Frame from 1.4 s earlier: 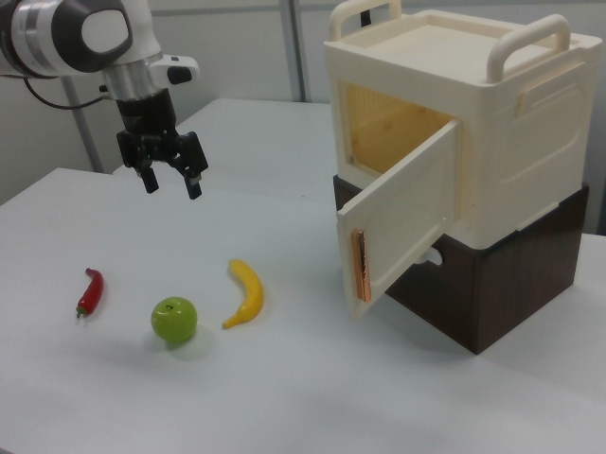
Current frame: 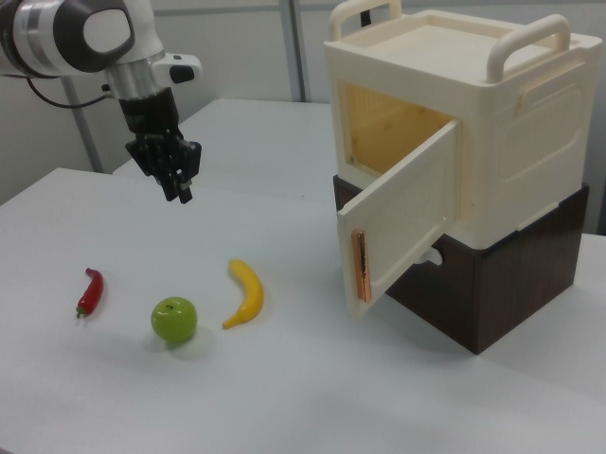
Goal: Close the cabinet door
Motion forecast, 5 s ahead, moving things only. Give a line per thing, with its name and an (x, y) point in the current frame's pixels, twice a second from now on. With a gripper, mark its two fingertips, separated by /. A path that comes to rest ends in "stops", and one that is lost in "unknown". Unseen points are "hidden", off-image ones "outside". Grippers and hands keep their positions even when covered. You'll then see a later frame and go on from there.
cream cabinet door: (402, 214) (402, 214) (402, 214) (402, 214) (402, 214) (402, 214) (394, 210) (385, 180) (379, 154) (388, 151) (397, 149)
gripper: (188, 201)/(173, 199) (196, 197)/(196, 197) (251, 165)/(251, 165) (317, 133)/(317, 133) (399, 134)/(399, 134) (421, 173)/(420, 173) (400, 179)/(400, 179) (366, 168)/(365, 168) (393, 137)/(393, 137) (390, 135)/(389, 135) (309, 148)/(308, 148)

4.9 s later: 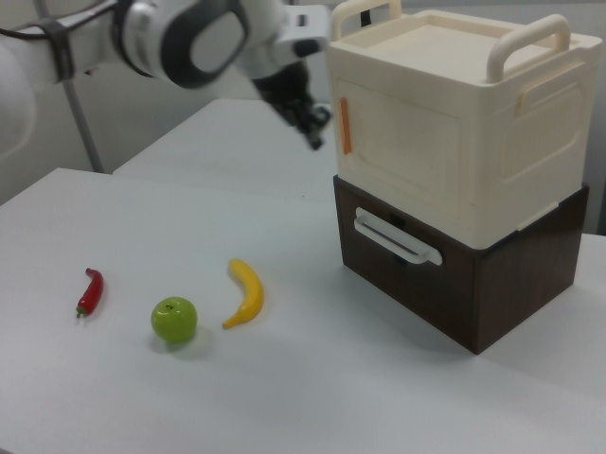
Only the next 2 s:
gripper: (324, 146)/(324, 145) (222, 165)/(221, 165) (177, 189)/(175, 189) (188, 203)/(159, 198) unknown

